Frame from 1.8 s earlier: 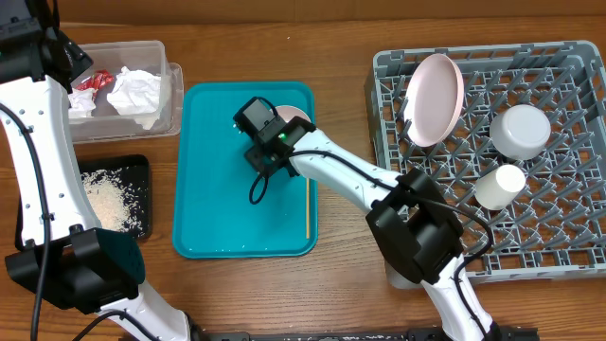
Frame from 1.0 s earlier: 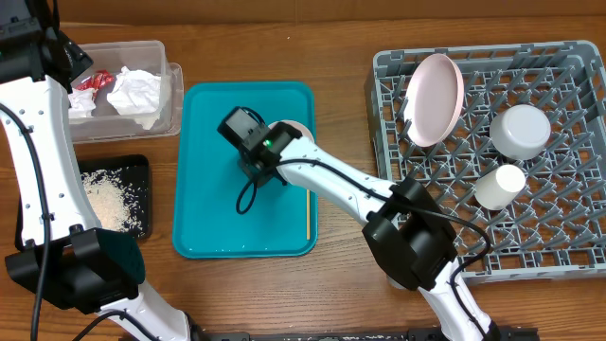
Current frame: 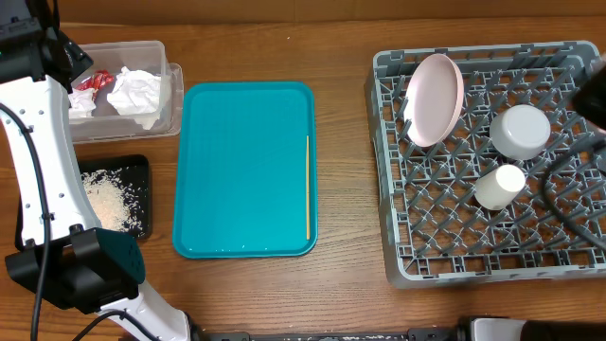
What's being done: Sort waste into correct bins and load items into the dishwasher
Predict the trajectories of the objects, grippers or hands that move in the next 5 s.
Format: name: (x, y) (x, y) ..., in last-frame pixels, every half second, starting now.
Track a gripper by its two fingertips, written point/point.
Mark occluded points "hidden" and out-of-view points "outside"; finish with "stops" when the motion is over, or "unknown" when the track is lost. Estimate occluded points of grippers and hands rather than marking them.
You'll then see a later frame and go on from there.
small pink bowl: (604, 78) (600, 104) (584, 142) (560, 150) (554, 161) (555, 170) (567, 192) (563, 201) stops
robot's right gripper: outside outside outside (579, 137)/(579, 137) (568, 153)/(568, 153) (578, 157)/(576, 162) (604, 184)/(603, 190) outside (446, 127)/(461, 136) (298, 169)/(325, 171) (299, 180)/(320, 182)

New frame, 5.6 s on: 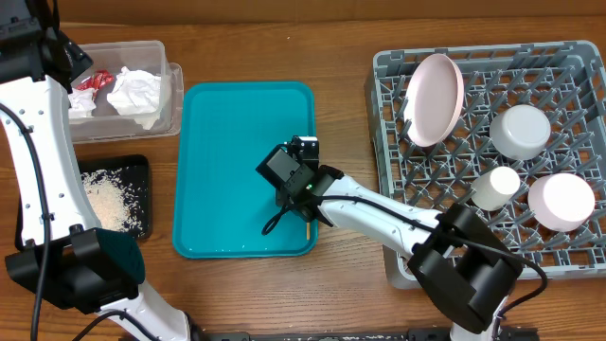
wooden chopstick: (308, 188) (308, 188) (305, 187) (337, 156) (370, 125) (389, 106) hidden hidden hidden hidden hidden
robot's right gripper: (290, 184)/(311, 185) (292, 189)/(313, 189) (302, 184)/(311, 184) (311, 187)/(312, 187) (320, 115)/(321, 115) (413, 88)/(413, 88) (408, 95)/(422, 96) (413, 111)/(419, 111) (449, 172)/(461, 174) (439, 248)/(495, 265) (440, 245)/(495, 262)

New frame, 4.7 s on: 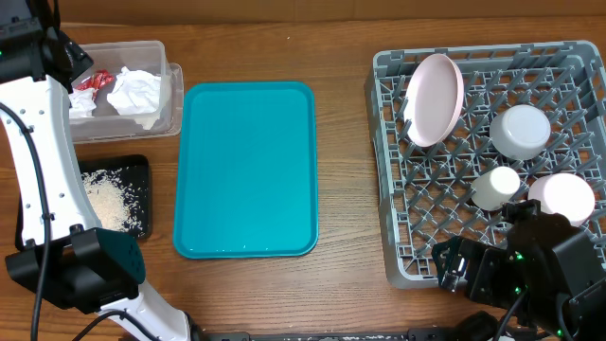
robot's right gripper: (436, 252)/(491, 268) (445, 224)/(499, 235) (438, 236)/(492, 229) (435, 236)/(489, 228) (436, 236)/(489, 228) (456, 237)/(511, 239) (444, 207)/(496, 202) (428, 196)/(475, 183) (439, 192)/(486, 189) (444, 190)/(491, 190) (444, 190)/(492, 190)

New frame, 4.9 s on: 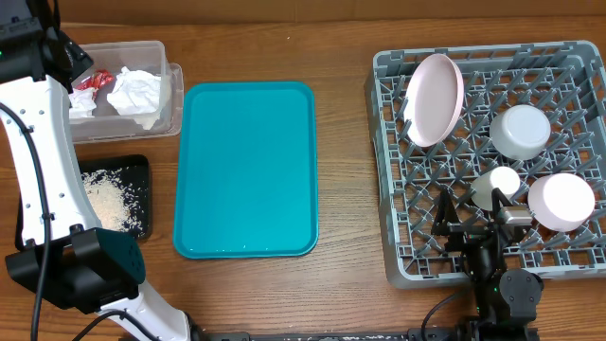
robot's left gripper: (17, 102)/(61, 64) (17, 102)/(61, 64) (20, 119)/(67, 83) (67, 133)/(112, 96) (151, 158)/(197, 144) (185, 185)/(233, 191) (173, 203)/(222, 203) (158, 202)/(209, 199) stops

